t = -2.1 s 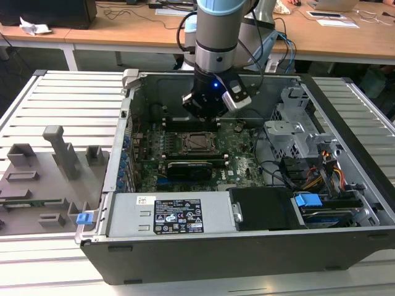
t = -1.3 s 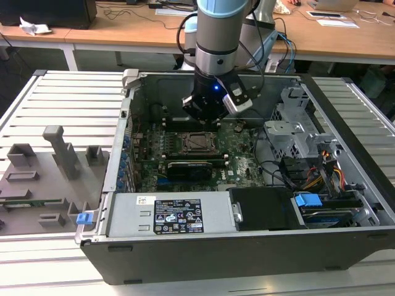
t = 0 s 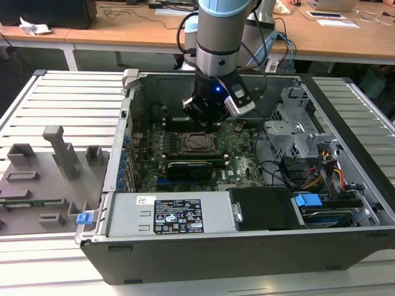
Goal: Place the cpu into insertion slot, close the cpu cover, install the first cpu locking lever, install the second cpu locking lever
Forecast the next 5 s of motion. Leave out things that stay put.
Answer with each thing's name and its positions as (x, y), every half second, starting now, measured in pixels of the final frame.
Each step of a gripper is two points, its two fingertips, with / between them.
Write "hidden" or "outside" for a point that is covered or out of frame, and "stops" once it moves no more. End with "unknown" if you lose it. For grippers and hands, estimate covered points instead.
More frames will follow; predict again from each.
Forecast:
gripper: (208, 133)/(208, 133) (207, 135)/(207, 135) (208, 138)/(208, 138) (208, 140)/(208, 140) (208, 141)/(208, 141) (208, 142)/(208, 142) (209, 143)/(208, 143) (203, 145)/(203, 145) (197, 147)/(196, 147) stops

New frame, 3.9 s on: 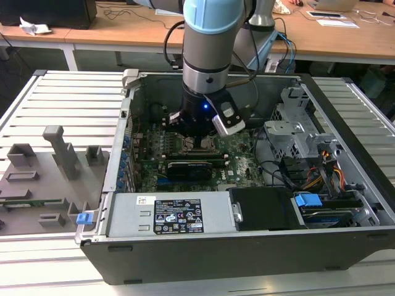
gripper: (197, 146)/(197, 146) (196, 148)/(196, 148) (195, 148)/(195, 148) (193, 148)/(192, 148) (192, 149)/(192, 149) (192, 150)/(191, 150) (191, 149)/(191, 149) (188, 149)/(188, 149) stops

